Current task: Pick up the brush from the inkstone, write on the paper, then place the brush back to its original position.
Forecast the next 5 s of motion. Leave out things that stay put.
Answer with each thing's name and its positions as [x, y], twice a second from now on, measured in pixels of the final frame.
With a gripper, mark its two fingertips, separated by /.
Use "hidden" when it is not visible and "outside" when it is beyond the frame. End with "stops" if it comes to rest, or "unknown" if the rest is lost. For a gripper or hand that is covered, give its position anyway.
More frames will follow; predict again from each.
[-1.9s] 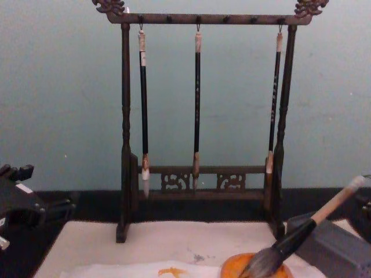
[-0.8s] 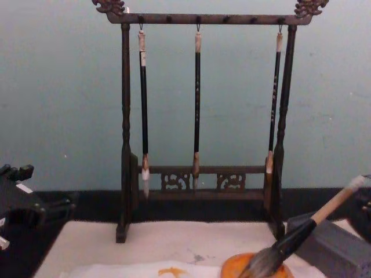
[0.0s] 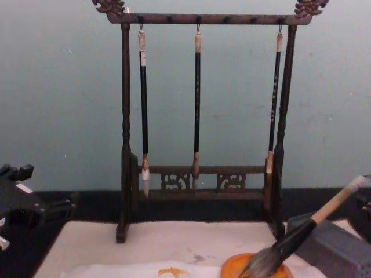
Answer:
right gripper: [370, 180]/[358, 200] [370, 180]/[358, 200] [367, 181]/[363, 201] [348, 183]/[370, 201] [337, 179]/[364, 195] [324, 178]/[358, 191] [318, 177]/[354, 190] [317, 177]/[353, 189] [319, 179]/[353, 189] [325, 186]/[350, 192] [330, 188]/[344, 195]

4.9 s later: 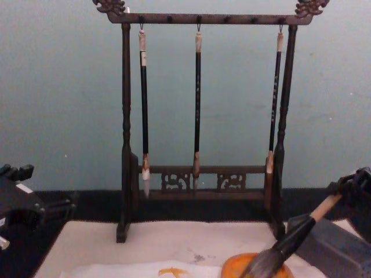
large calligraphy brush: [297, 233] [297, 233] [298, 209] [298, 184] [299, 160] [305, 171] [310, 199] [309, 219] [306, 227] [309, 234] [316, 243]
right gripper: [330, 188]/[344, 195] [330, 188]/[344, 195] [327, 158]/[333, 162] [323, 128]/[321, 130] [319, 98]/[310, 98] [319, 103]/[309, 104] [319, 123]/[310, 128] [315, 140]/[306, 149] [312, 150]/[302, 159] [314, 156]/[305, 167] [322, 162]/[314, 174]

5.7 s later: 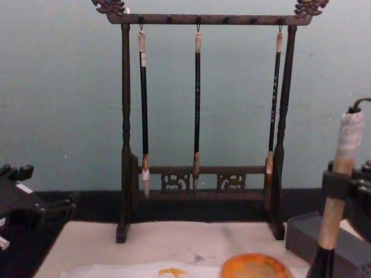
large calligraphy brush: [325, 255] [328, 251] [327, 220] [313, 195] [300, 179] [297, 180] [299, 193] [300, 207] [301, 216] [299, 224] [298, 228]
right gripper: [332, 171]/[326, 184] [337, 163]/[331, 176] [340, 136]/[331, 146] [328, 123]/[318, 128] [319, 117]/[311, 118] [321, 123]/[318, 124] [325, 139]/[328, 143] [329, 156]/[338, 161] [331, 167]/[343, 173] [329, 175]/[343, 180] [329, 180]/[345, 185]

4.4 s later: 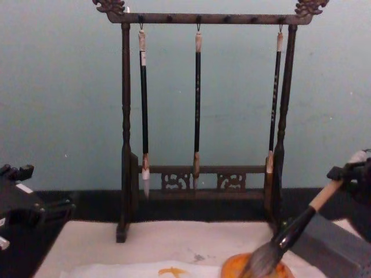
large calligraphy brush: [300, 222] [298, 228] [298, 229] [298, 231] [299, 233] [299, 236] stops
right gripper: [329, 173]/[343, 178] [329, 181]/[344, 186] [327, 177]/[349, 182] [326, 175]/[353, 184] [326, 174]/[358, 188] [325, 172]/[363, 192] [330, 172]/[366, 194] [336, 172]/[370, 196] [342, 175]/[352, 198] [349, 179]/[320, 201] [351, 181]/[308, 202]

